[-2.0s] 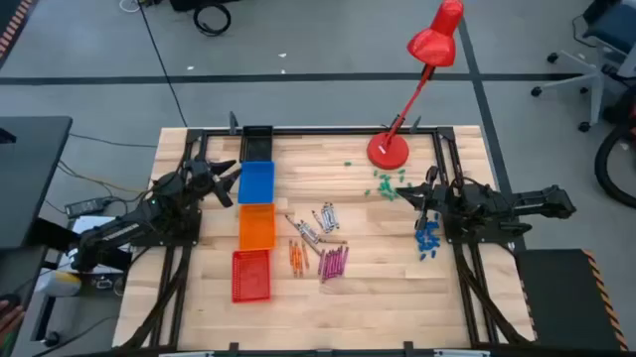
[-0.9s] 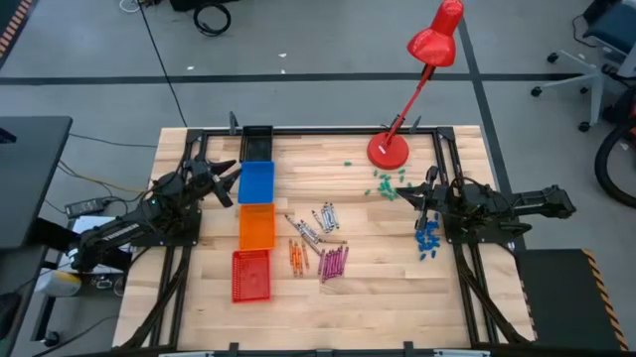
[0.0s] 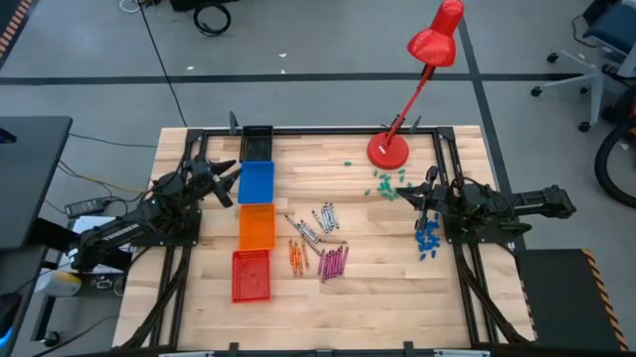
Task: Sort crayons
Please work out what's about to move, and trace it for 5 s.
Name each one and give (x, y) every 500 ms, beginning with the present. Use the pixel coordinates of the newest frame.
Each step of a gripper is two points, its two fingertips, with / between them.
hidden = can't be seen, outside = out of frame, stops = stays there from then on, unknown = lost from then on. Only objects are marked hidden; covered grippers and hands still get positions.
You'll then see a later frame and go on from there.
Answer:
robot's left gripper: (236, 162)/(242, 170) (237, 164)/(241, 169) (233, 157)/(237, 161) (233, 156)/(237, 161) (243, 174)/(244, 183) (249, 182)/(250, 192) (251, 191)/(252, 201) stops
robot's right gripper: (395, 191)/(396, 189) (395, 191)/(396, 189) (401, 183)/(401, 182) (402, 175)/(402, 174) (376, 183)/(376, 183) (342, 206)/(342, 206) (332, 235)/(334, 229) (332, 246)/(333, 239) (335, 249)/(336, 244) (333, 244)/(334, 240) (333, 242)/(333, 242)

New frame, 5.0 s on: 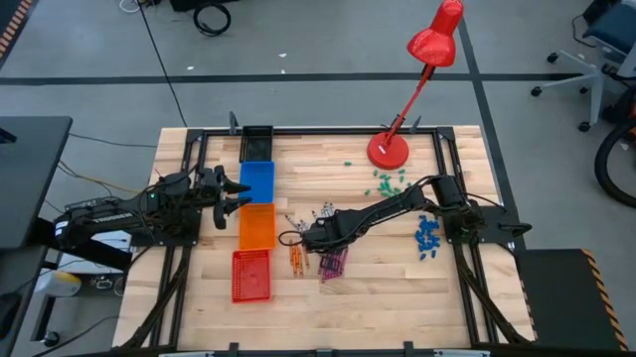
robot's left gripper: (251, 189)/(252, 200) (251, 189)/(252, 200) (251, 190)/(252, 201) (251, 190)/(252, 201) (250, 190)/(250, 201) (246, 190)/(247, 201) (246, 188)/(247, 200) (260, 190)/(262, 201) (265, 198)/(268, 210) (272, 202)/(276, 214) (278, 217)/(282, 230)
robot's right gripper: (333, 242)/(333, 242) (329, 237)/(329, 236) (310, 231)/(311, 230) (271, 221)/(272, 220) (258, 222)/(259, 221) (263, 223)/(265, 223) (264, 222)/(269, 219) (285, 218)/(290, 213) (312, 241)/(316, 235) (323, 241)/(327, 235) (338, 233)/(341, 227)

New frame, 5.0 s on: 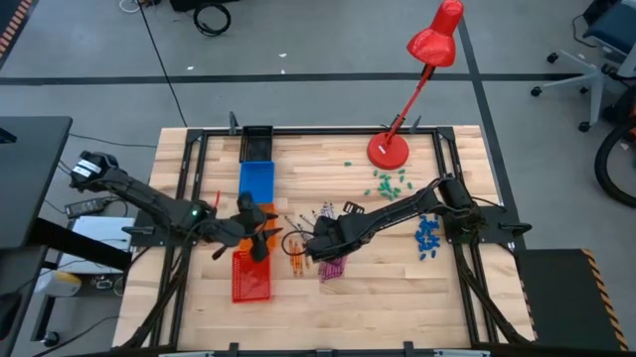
blue crayon: (334, 215) hidden hidden hidden hidden hidden hidden hidden hidden hidden (321, 226)
robot's left gripper: (278, 217)/(282, 230) (277, 224)/(281, 236) (275, 231)/(278, 243) (276, 220)/(280, 231) (275, 220)/(280, 231) (275, 220)/(280, 231) (274, 219)/(278, 231) (274, 218)/(278, 230) (287, 220)/(291, 232) (302, 214)/(307, 226) (315, 217)/(318, 230)
robot's right gripper: (338, 233)/(341, 227) (341, 214)/(344, 209) (341, 208)/(344, 203) (336, 225)/(341, 219) (334, 221)/(340, 214) (338, 224)/(341, 219) (339, 221)/(340, 220) (337, 216)/(337, 215) (322, 213)/(322, 211) (324, 216)/(325, 214) (323, 224)/(324, 222)

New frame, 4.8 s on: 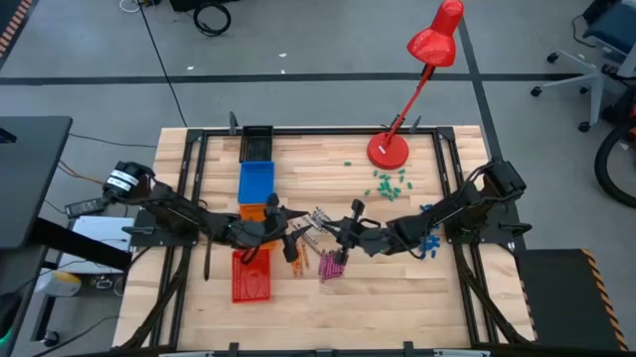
blue crayon: (323, 226) (319, 226) (318, 226) (320, 222) (301, 211) (282, 200) hidden hidden hidden hidden hidden
robot's left gripper: (309, 214)/(314, 226) (317, 214)/(321, 227) (320, 216)/(322, 225) (321, 219)/(321, 221) (313, 214)/(314, 216) (279, 191)/(281, 193) (268, 179)/(270, 180) (257, 177)/(259, 178) (256, 186)/(260, 188) (256, 179)/(264, 184) (264, 182)/(271, 190)
robot's right gripper: (322, 224)/(323, 222) (322, 227)/(322, 225) (321, 228)/(321, 226) (320, 229)/(321, 225) (321, 233)/(324, 222) (324, 228)/(328, 218) (325, 228)/(329, 218) (325, 228)/(328, 217) (325, 228)/(328, 218) (327, 229)/(330, 219) (326, 220)/(329, 211)

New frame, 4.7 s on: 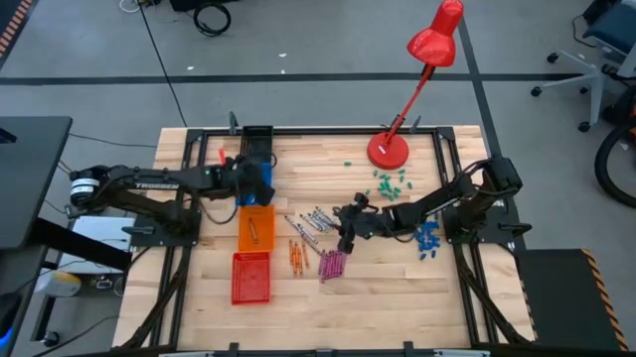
blue crayon: (325, 217) (326, 217) (327, 216) (327, 215) (329, 209) (316, 212) (312, 215) stops
robot's left gripper: (257, 174)/(265, 180) (268, 191)/(275, 200) (270, 200)/(276, 210) (270, 199)/(276, 209) (272, 200)/(278, 210) (288, 209)/(293, 219) (301, 214)/(303, 226) (311, 216)/(312, 229) (310, 214)/(311, 228) (313, 213)/(313, 227) (322, 217)/(322, 231)
robot's right gripper: (330, 223)/(333, 214) (325, 218)/(329, 209) (327, 216)/(331, 209) (330, 215)/(331, 214) (330, 208)/(331, 207) (316, 213)/(317, 211) (313, 217)/(313, 215) (314, 223)/(315, 221) stops

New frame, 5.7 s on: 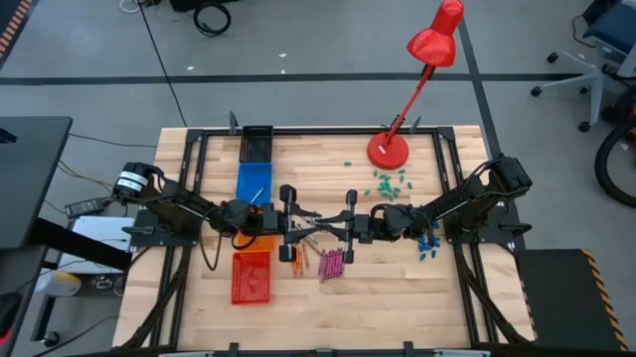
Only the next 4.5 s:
robot's left gripper: (321, 216)/(321, 228) (322, 218)/(322, 220) (323, 218)/(323, 221) (321, 213)/(321, 215) (300, 188)/(301, 191) (274, 175)/(276, 176) (261, 173)/(263, 175) (259, 185)/(261, 186) (257, 185)/(263, 189) (261, 171)/(269, 177)
robot's right gripper: (315, 225)/(315, 222) (315, 224)/(315, 222) (315, 222)/(317, 213) (318, 221)/(321, 209) (326, 218)/(330, 206) (319, 223)/(322, 212) (319, 222)/(322, 210) (319, 223)/(321, 211) (320, 226)/(321, 215) (325, 220)/(327, 211)

